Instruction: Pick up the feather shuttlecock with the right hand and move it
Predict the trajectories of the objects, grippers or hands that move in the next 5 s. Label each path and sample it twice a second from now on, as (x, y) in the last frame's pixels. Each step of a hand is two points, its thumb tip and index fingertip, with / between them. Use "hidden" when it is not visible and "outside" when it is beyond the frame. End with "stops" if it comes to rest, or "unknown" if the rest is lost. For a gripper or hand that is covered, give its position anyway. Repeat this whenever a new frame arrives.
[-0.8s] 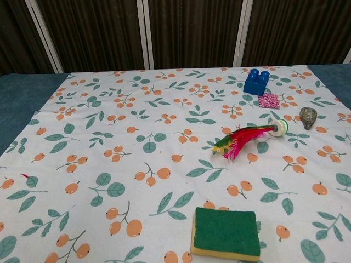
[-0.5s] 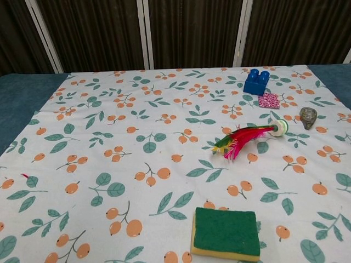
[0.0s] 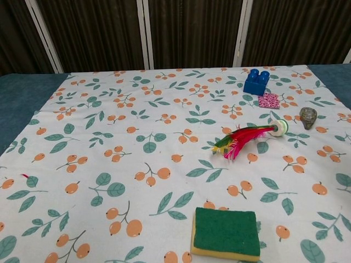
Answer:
colorful feather shuttlecock: (250, 136) (250, 136) (250, 136) (250, 136) (251, 137) (251, 138) (246, 124) (244, 109) (256, 94) (272, 97) (280, 102)
right robot hand: outside (265, 132)/(259, 110) (228, 136)/(225, 121) (229, 144)/(228, 133) (230, 141)/(230, 135) (229, 141)/(229, 138) (232, 117)/(231, 113) (240, 91)/(240, 86) (265, 74)/(264, 67) (282, 78)/(281, 72) (302, 76)/(306, 51)

